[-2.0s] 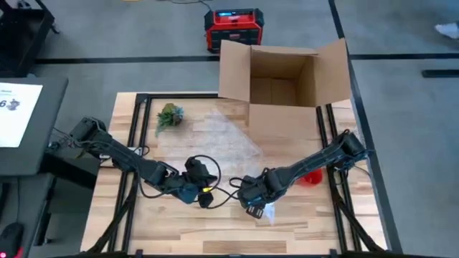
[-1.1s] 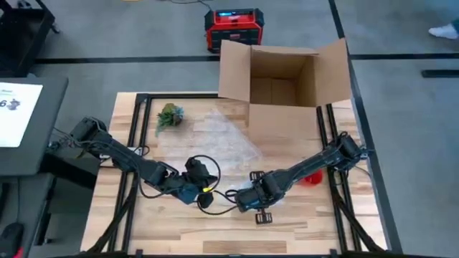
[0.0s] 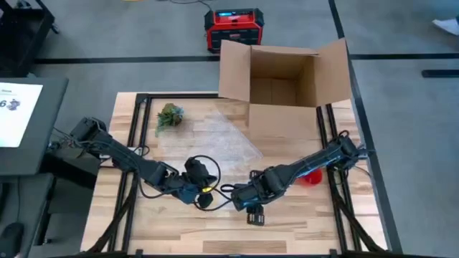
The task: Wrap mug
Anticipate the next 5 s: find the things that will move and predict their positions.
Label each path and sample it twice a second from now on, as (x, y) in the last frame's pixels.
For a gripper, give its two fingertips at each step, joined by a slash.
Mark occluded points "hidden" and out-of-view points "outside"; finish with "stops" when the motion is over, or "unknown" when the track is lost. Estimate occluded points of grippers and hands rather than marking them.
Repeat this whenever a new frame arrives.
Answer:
right gripper: (252, 188)/(253, 201) (252, 187)/(254, 205) (251, 186)/(254, 208) (253, 185)/(256, 207) (253, 185)/(254, 205) (255, 184)/(255, 203) (257, 182)/(257, 203) (258, 183)/(262, 207) (265, 196)/(272, 213) (263, 196)/(272, 211) (259, 187)/(266, 203)

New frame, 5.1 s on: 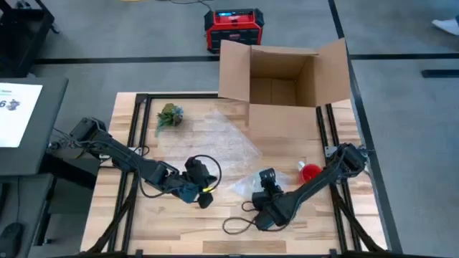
pale green mug: (267, 191) (262, 193) stops
bubble wrap piece: (260, 187) (259, 197) stops
right gripper: (258, 185)/(265, 201) (255, 187)/(261, 202) (252, 185)/(258, 201) stops

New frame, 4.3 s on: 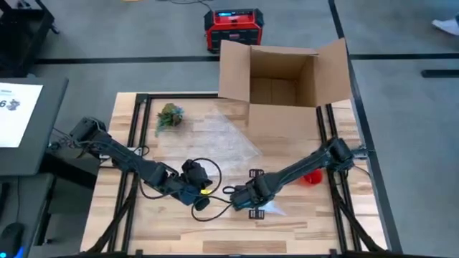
right gripper: (253, 185)/(253, 203) (256, 186)/(256, 204) (259, 187)/(260, 204) (260, 188)/(262, 206) (258, 188)/(262, 207) (254, 187)/(260, 205) (258, 185)/(262, 205) (257, 188)/(261, 204) (256, 189)/(260, 202) (255, 186)/(259, 200) (256, 181)/(259, 197)

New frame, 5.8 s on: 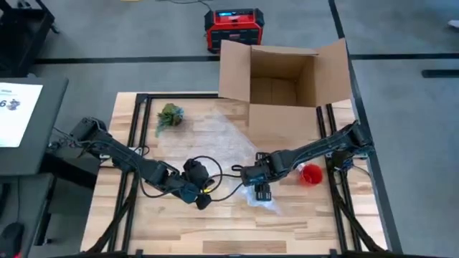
pale green mug: (257, 193) (257, 195) (254, 190) (255, 156) (260, 104) (259, 90) (253, 101) (252, 113) (253, 111) stops
bubble wrap piece: (258, 195) (258, 197) (256, 192) (257, 158) (261, 106) (260, 91) (254, 101) (253, 113) (255, 111) stops
large bubble wrap sheet: (211, 145) (211, 145) (211, 145) (211, 145) (211, 145) (210, 146) (208, 148) (203, 152) stops
cardboard box: (283, 87) (283, 87) (283, 87) (283, 88) (283, 88) (278, 90) (270, 94) (268, 102) (268, 101) stops
right gripper: (257, 178)/(257, 193) (256, 182)/(256, 195) (256, 177)/(258, 193) (257, 145)/(262, 160) (258, 99)/(267, 109) (254, 87)/(265, 94) (247, 98)/(259, 104) (245, 110)/(258, 115) (249, 103)/(263, 111) (254, 93)/(266, 102) (260, 65)/(266, 74)

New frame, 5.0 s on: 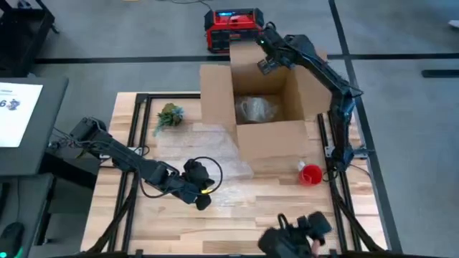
large bubble wrap sheet: (203, 152) (203, 152) (203, 152) (203, 152) (203, 152) (203, 152) (203, 154) (204, 156) (205, 156) (207, 159) (211, 166)
left gripper: (214, 181)/(214, 183) (213, 181)/(213, 183) (212, 182)/(212, 184) (202, 187)/(202, 190) (186, 187)/(185, 193) (178, 185)/(177, 192) (187, 191)/(186, 195) (195, 198)/(195, 200) (176, 195)/(176, 199) (175, 189)/(175, 196) (181, 193)/(181, 198)
right gripper: (260, 65)/(266, 74) (274, 80)/(276, 97) (284, 114)/(283, 134) (271, 205)/(270, 216) (238, 216)/(239, 227) (226, 201)/(226, 205) (234, 207)/(235, 209) (245, 223)/(247, 226) (248, 227)/(249, 230) (244, 225)/(245, 227) (243, 225)/(245, 228)

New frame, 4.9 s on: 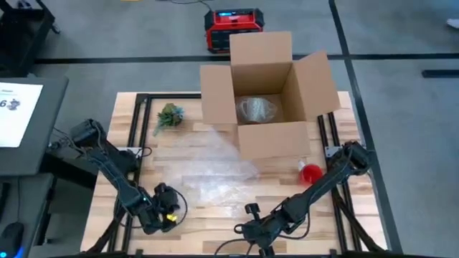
large bubble wrap sheet: (209, 164) (218, 173) (212, 161) (214, 156) (216, 152) (218, 158) (220, 179) (221, 192) stops
left gripper: (176, 195)/(177, 201) (198, 186)/(198, 189) (200, 140)/(203, 141) (202, 129)/(207, 132) (204, 118)/(210, 124) (200, 114)/(207, 121) (187, 120)/(194, 127) (184, 156)/(189, 166) (193, 207)/(196, 217) (196, 209)/(199, 217) (196, 209)/(199, 217)
right gripper: (245, 226)/(246, 229) (239, 224)/(240, 227) (237, 217)/(237, 220) (238, 216)/(238, 219) (239, 215)/(240, 218) (241, 216)/(241, 219) (243, 219)/(244, 221) (244, 220)/(245, 223) (244, 218)/(244, 221) (246, 209)/(246, 213) (249, 201)/(248, 205)

